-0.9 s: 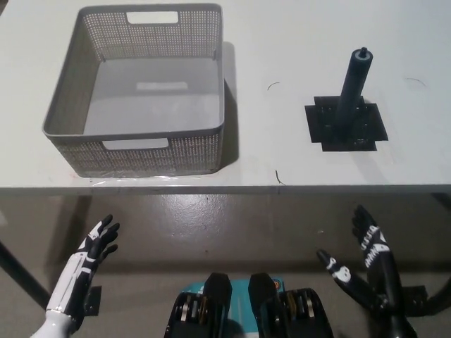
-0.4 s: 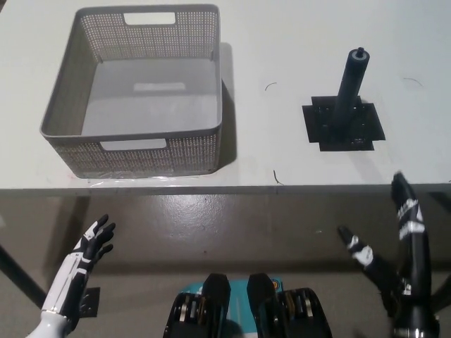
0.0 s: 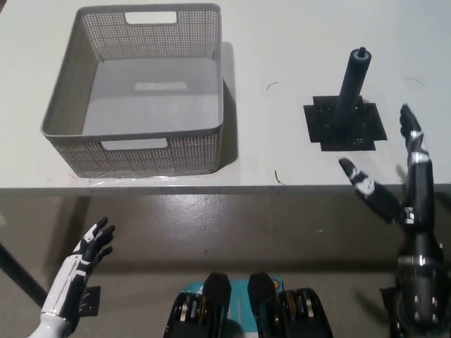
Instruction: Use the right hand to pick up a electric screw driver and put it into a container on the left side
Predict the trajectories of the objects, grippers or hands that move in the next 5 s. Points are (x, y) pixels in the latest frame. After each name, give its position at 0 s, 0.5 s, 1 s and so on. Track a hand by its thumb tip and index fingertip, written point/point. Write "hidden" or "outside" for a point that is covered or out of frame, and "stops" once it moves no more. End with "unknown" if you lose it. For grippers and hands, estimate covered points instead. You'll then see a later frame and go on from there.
black electric screwdriver: (352, 91) (352, 91) (352, 91) (352, 91) (353, 90) (361, 85) (352, 87) (337, 35) (241, 13) (162, 10) (143, 44)
left robot hand: (111, 237)/(106, 218) (113, 239)/(108, 220) (112, 239)/(107, 221) (113, 238)/(108, 220) (112, 238)/(106, 221) (113, 239)/(109, 222) (114, 239)/(109, 221) (110, 242)/(105, 224) (112, 250)/(108, 232) (116, 252)/(113, 234) (125, 243)/(123, 226)
right robot hand: (342, 160)/(405, 105) (348, 120)/(402, 80) (335, 81)/(379, 58) (321, 71)/(370, 63) (325, 67)/(371, 61) (347, 68)/(376, 68) (336, 87)/(354, 73) (318, 26)/(338, 7) outside outside (122, 30)/(141, 17)

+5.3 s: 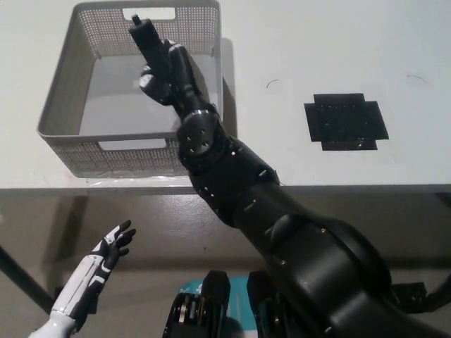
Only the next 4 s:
black electric screwdriver: (162, 70) (177, 90) (172, 122) (154, 123) (141, 128) (132, 134) (131, 135) (135, 134) (135, 134)
left robot hand: (131, 238)/(130, 221) (137, 241)/(138, 225) (139, 243)/(140, 227) (138, 248)/(140, 232) (137, 255)/(139, 238) (129, 257)/(129, 239) (114, 254)/(111, 236) (111, 256)/(107, 238) (112, 256)/(109, 238)
right robot hand: (147, 68)/(163, 42) (159, 81)/(173, 53) (128, 89)/(165, 50) outside outside (305, 132)/(352, 78) (342, 269)/(378, 218) (334, 295)/(364, 249) (332, 284)/(359, 242)

